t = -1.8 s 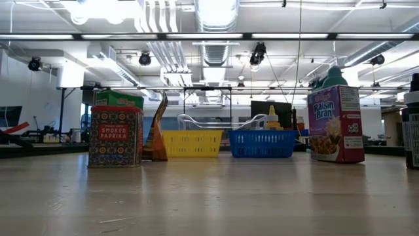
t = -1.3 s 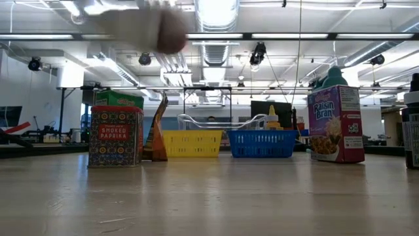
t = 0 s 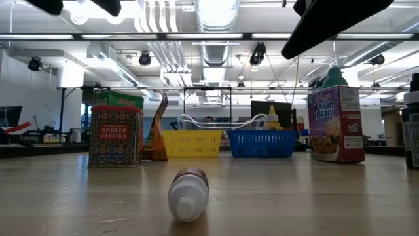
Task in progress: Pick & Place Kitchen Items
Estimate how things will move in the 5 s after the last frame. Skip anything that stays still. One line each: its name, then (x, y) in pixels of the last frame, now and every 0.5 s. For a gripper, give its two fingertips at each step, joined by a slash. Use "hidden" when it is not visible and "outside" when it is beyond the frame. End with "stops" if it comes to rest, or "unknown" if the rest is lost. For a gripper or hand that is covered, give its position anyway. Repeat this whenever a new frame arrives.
robot's left gripper: (121, 15)/(68, 11) outside outside outside outside outside outside (167, 72)/(204, 52) (117, 169)/(190, 148) outside/(227, 219) outside/(232, 228)
robot's right gripper: (283, 56)/(283, 56) (300, 83)/(300, 83) (293, 52)/(293, 52) outside outside outside (336, 10)/(336, 10) (336, 8)/(336, 8) (336, 12)/(336, 12) stops

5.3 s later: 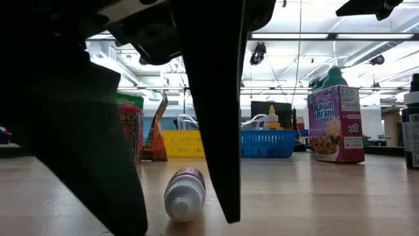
small dropper bottle with white cap: (185, 193) (185, 193) (178, 195) (215, 84) hidden hidden hidden hidden hidden hidden hidden
robot's left gripper: outside/(224, 228) (154, 233)/(218, 223) (154, 235)/(191, 232) (198, 124)/(218, 118) (222, 6)/outside outside outside outside outside outside outside
robot's right gripper: (336, 14)/(336, 14) (336, 14)/(336, 14) (336, 14)/(336, 14) (343, 11)/(343, 11) (340, 9)/(340, 9) outside outside outside outside outside outside

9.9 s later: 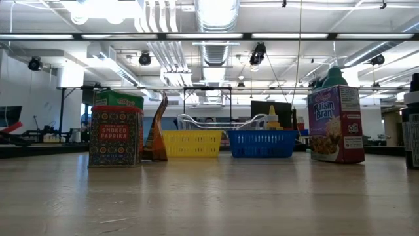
small dropper bottle with white cap: hidden (238, 18) (236, 50) (240, 76) (242, 96) (243, 108) (243, 118) (239, 129) (239, 130) hidden hidden
robot's left gripper: outside (234, 16)/(236, 14) (231, 47)/(232, 45) (237, 74)/(238, 73) (242, 91)/(243, 90) (240, 102)/(242, 101) (240, 111)/(241, 111) (235, 124)/(236, 124) (239, 123)/(240, 122) (236, 138)/(237, 138) (236, 139)/(237, 139)
robot's right gripper: outside outside outside outside (359, 5)/(359, 5) (360, 14)/(360, 14) (360, 14)/(360, 14) (361, 26)/(361, 26) stops

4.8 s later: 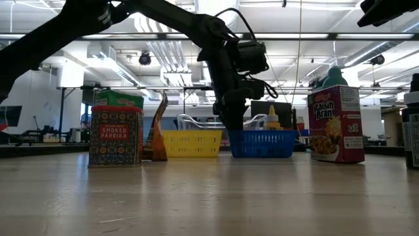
robot's left gripper: (236, 139)/(237, 139) (238, 138)/(240, 138) (239, 137)/(241, 137) (240, 137)/(241, 137) (240, 137)/(241, 137) (239, 137)/(242, 137) (239, 136)/(242, 136) (240, 108)/(243, 106) (244, 93)/(247, 91) (251, 83)/(253, 81) (279, 63)/(282, 60)
robot's right gripper: (360, 25)/(360, 25) (360, 25)/(360, 25) (360, 25)/(360, 25) (360, 25)/(360, 25) (360, 25)/(360, 25) (360, 25)/(360, 25) (360, 25)/(360, 25) (360, 24)/(360, 24) (357, 20)/(357, 20) (395, 12)/(390, 15) outside

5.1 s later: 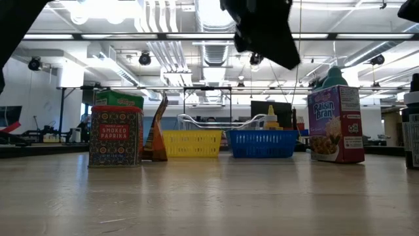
dark bottle with white collar and label: (416, 125) (416, 125) (416, 125) (416, 125) (415, 125) (414, 125) (401, 109) (351, 68) (294, 66) (263, 85) (255, 98)
robot's left gripper: (288, 66)/(292, 63) (304, 68)/(309, 62) (283, 49)/(287, 43) (281, 51)/(285, 45) (281, 51)/(285, 45) (281, 51)/(285, 46) (274, 59)/(278, 54) (238, 34)/(240, 28) (227, 33)/(229, 26) (224, 32)/(226, 25) (220, 40)/(222, 35)
robot's right gripper: outside outside outside/(417, 82) outside/(412, 92) outside/(412, 95) (417, 92)/(412, 94) (415, 80)/(411, 83) (357, 37)/(355, 40) (297, 37)/(296, 39) (264, 64)/(263, 65) (254, 80)/(254, 81)

